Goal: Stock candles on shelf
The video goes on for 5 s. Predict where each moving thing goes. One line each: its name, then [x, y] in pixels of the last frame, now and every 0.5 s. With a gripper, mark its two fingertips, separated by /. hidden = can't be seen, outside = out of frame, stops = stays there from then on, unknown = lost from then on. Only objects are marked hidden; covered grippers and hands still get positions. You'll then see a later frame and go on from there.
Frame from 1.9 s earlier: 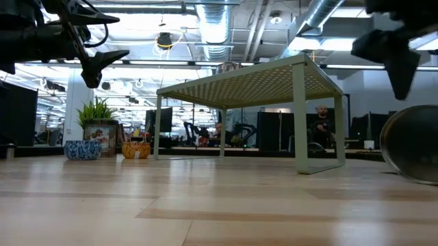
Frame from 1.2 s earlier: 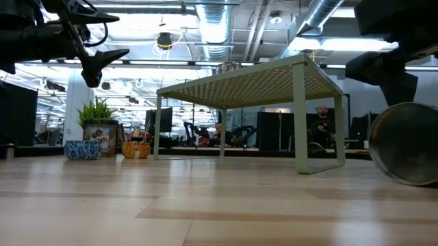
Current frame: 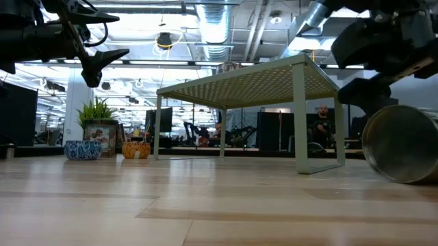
large glass jar candle with metal lid: [411, 144] [411, 144] [413, 144] [402, 144] [404, 144] [419, 117] [412, 59] [372, 27] [329, 38] [286, 50] [284, 55]
robot's right gripper: outside/[389, 146] [437, 120]/[369, 141] outside/[393, 153] outside/[385, 165] outside/[391, 164] outside/[419, 146] outside/[398, 73] [389, 23]/[344, 33] [330, 48]/[303, 41] [303, 67]/[275, 54] [303, 73]/[273, 58]

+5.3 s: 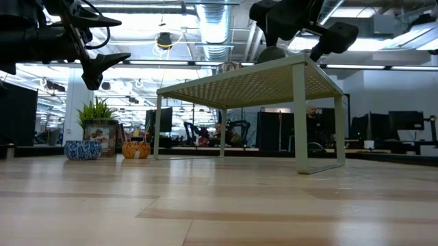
large glass jar candle with metal lid: [282, 59] [281, 61] [281, 62] [279, 63] [275, 63] [274, 64] [268, 64] [259, 64] stops
robot's left gripper: [130, 56]/[122, 27] [130, 56]/[122, 27] [130, 56]/[122, 27] [130, 56]/[122, 27] [130, 56]/[122, 26] [130, 56]/[122, 26] [130, 56]/[122, 26] [130, 56]/[122, 26] [130, 56]/[122, 26] [130, 56]/[122, 26] [128, 45]/[124, 17]
robot's right gripper: [303, 73]/[271, 57] [301, 61]/[271, 45] outside/[292, 3] [302, 3]/[305, 25] [292, 38]/[295, 58] [283, 51]/[284, 73] [288, 60]/[288, 63] [289, 60]/[289, 61] [293, 40]/[293, 53] [304, 30]/[300, 45] [301, 34]/[299, 47]

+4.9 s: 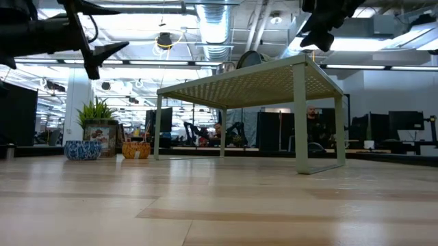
robot's left gripper: [129, 43]/[123, 14] [127, 45]/[123, 18] [171, 9]/outside [231, 55]/[241, 24] [232, 52]/[240, 30] [235, 55]/[242, 36] [236, 61]/[241, 46] [236, 61]/[240, 50] [240, 50]/[244, 39] [239, 50]/[243, 39] [233, 58]/[237, 48]
robot's right gripper: [303, 31]/[300, 44] [292, 34]/[291, 46] [291, 33]/[291, 46] [290, 44]/[293, 57] [284, 42]/[286, 56] [280, 42]/[281, 56] [275, 52]/[275, 66] [275, 51]/[275, 59] [277, 52]/[277, 59] [279, 52]/[278, 60] [274, 54]/[274, 62]

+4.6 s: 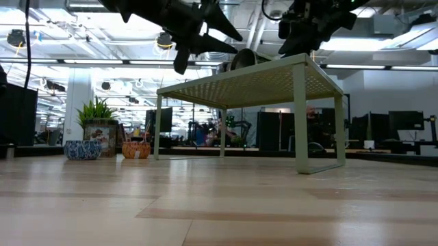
robot's left gripper: [237, 53]/[241, 41] [234, 58]/[238, 47] [233, 58]/[237, 47] [232, 58]/[236, 48] [233, 64]/[237, 54] [235, 63]/[239, 52] [240, 56]/[244, 45] [240, 57]/[245, 46] [236, 66]/[242, 55] [222, 26]/[223, 25] [227, 50]/[230, 45]
robot's right gripper: [279, 52]/[279, 60] [274, 56]/[273, 64] [273, 54]/[273, 57] [270, 48]/[269, 52] [265, 52]/[265, 57] [265, 52]/[265, 52] [271, 42]/[271, 42] [272, 39]/[272, 39] [273, 36]/[273, 36] [280, 37]/[280, 37] [281, 58]/[283, 61]

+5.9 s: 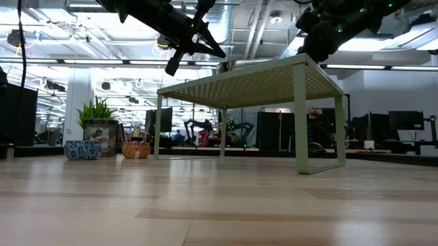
robot's left gripper: [225, 56]/[225, 55] [225, 55]/[226, 55] [225, 55]/[226, 55] [226, 54]/[226, 54] [228, 72]/[228, 72] [228, 72]/[228, 72] [231, 69]/[231, 69] [204, 42]/[204, 42] [220, 69]/[220, 69] [222, 74]/[222, 74] [224, 83]/[224, 83]
robot's right gripper: [284, 68]/[283, 70] [277, 74]/[275, 75] [274, 68]/[273, 69] [275, 69]/[275, 69] [274, 75]/[274, 75] [271, 72]/[271, 72] [261, 42]/[261, 42] [276, 40]/[276, 40] [283, 82]/[283, 82] [275, 80]/[275, 80] [275, 86]/[275, 86]

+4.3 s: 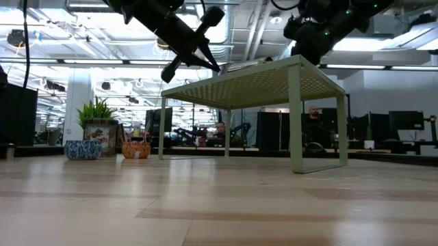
large glass jar candle with metal lid: [248, 68] [248, 68] [251, 66] [259, 63] [267, 62] [267, 63] stops
robot's left gripper: [220, 70]/[220, 70] [224, 83]/[224, 83] [225, 82]/[225, 82] [230, 74]/[230, 74] [230, 74]/[230, 74] [230, 74]/[230, 74] [230, 74]/[230, 74] [230, 74]/[230, 74] [235, 68]/[235, 68] stops
robot's right gripper: [276, 78]/[276, 78] [276, 83]/[276, 83] [272, 78]/[272, 78] [260, 40]/[260, 40] [284, 38]/[279, 40] [289, 60]/[283, 56] [289, 37]/[287, 34] [283, 45]/[281, 44] [287, 42]/[283, 48] [284, 61]/[282, 60] [276, 68]/[276, 68]

